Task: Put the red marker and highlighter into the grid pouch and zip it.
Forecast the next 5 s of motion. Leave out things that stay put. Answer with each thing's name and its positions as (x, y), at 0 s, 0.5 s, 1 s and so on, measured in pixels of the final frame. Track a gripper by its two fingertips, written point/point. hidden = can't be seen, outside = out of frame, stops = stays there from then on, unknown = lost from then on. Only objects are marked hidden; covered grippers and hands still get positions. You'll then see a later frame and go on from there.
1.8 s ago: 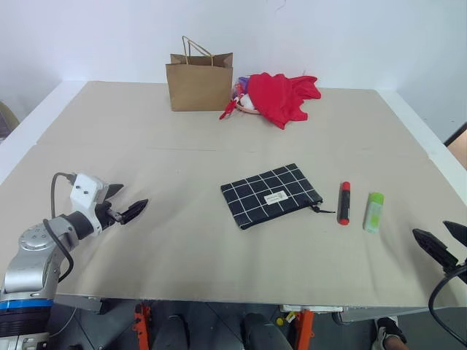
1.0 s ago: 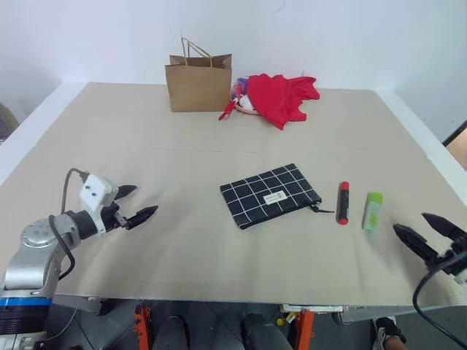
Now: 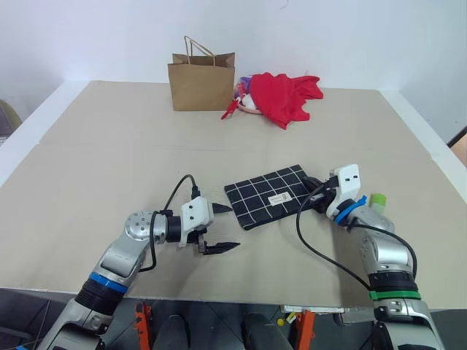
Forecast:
black grid pouch: (271, 195) (270, 196) (269, 196) (268, 195) (265, 193) (256, 196) (250, 199) stops
left gripper: (233, 209)/(241, 244) (239, 203)/(244, 238) (245, 197)/(248, 232) (250, 198)/(252, 227) (250, 208)/(251, 219) (239, 210)/(239, 214) (234, 209)/(233, 214) stops
right gripper: (301, 182)/(305, 177) (299, 183)/(302, 179) (296, 185)/(300, 181) (294, 186)/(298, 182) (291, 186)/(295, 183) (289, 205)/(302, 188) (286, 229)/(304, 200) (295, 238)/(313, 209) (305, 227)/(314, 213) (299, 214)/(300, 211) (275, 212)/(276, 209)

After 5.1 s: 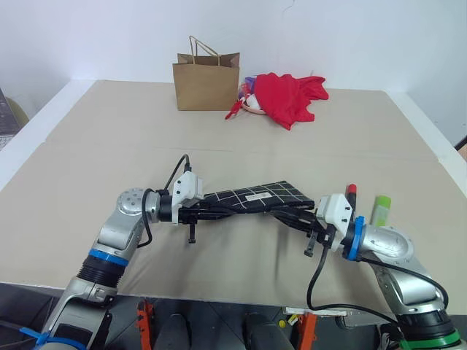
black grid pouch: (253, 199) (258, 198) (256, 199) (254, 200) (252, 200) (252, 200) (252, 202) (253, 203) (258, 206) (265, 209) (268, 210)
red-capped black marker: (348, 204) (348, 204) (348, 204) (348, 204) (348, 204) (336, 201) (318, 155) (314, 233) (312, 223) (297, 221) (286, 219)
left gripper: (236, 209)/(236, 213) (240, 209)/(239, 214) (237, 210)/(236, 214) (235, 210)/(234, 215) (234, 211)/(233, 215) (233, 211)/(233, 216) (233, 214)/(232, 218) (233, 213)/(232, 217) (236, 215)/(235, 219) (241, 217)/(240, 223) (244, 218)/(244, 223)
right gripper: (269, 212)/(271, 209) (239, 214)/(241, 210) (293, 199)/(308, 192) (339, 190)/(368, 181) (328, 208)/(360, 204) (328, 210)/(344, 207) (325, 172)/(335, 164) (328, 243)/(329, 230) (324, 233)/(325, 219) (308, 235)/(308, 215) (312, 238)/(315, 207)

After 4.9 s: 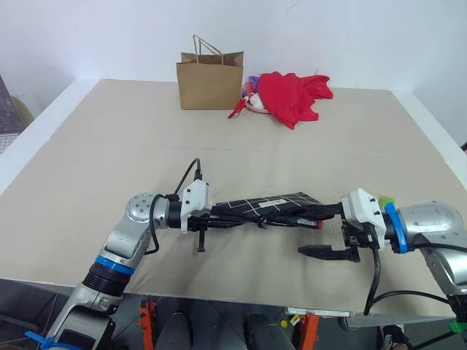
black grid pouch: (269, 210) (264, 209) (263, 208) (263, 208) (264, 207) (264, 206) (262, 205) (263, 207) (264, 206) (262, 203) (258, 203)
red-capped black marker: (288, 220) (275, 214) (274, 214) (273, 214) (275, 213) (276, 212) hidden (275, 212) (277, 212) hidden hidden
green highlighter: (378, 214) (378, 214) (382, 214) (369, 198) (323, 195) (307, 227) (305, 228) (302, 227) (296, 224) hidden hidden
right gripper: (298, 249)/(293, 214) (371, 192)/(402, 182) (375, 212)/(399, 207) (364, 212)/(381, 207) (328, 210)/(336, 195) (318, 239)/(320, 221) (315, 241)/(317, 223) (311, 239)/(314, 221) (299, 236)/(299, 211) (278, 235)/(276, 197) (256, 225)/(256, 195)

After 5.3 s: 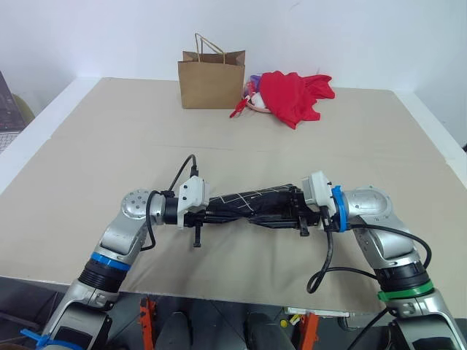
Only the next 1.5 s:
left gripper: (240, 214)/(239, 218) (237, 213)/(236, 217) (223, 194)/(226, 206) (209, 171)/(217, 195)
right gripper: (248, 220)/(249, 207) (276, 209)/(276, 204) (319, 199)/(323, 188) (322, 204)/(331, 183)

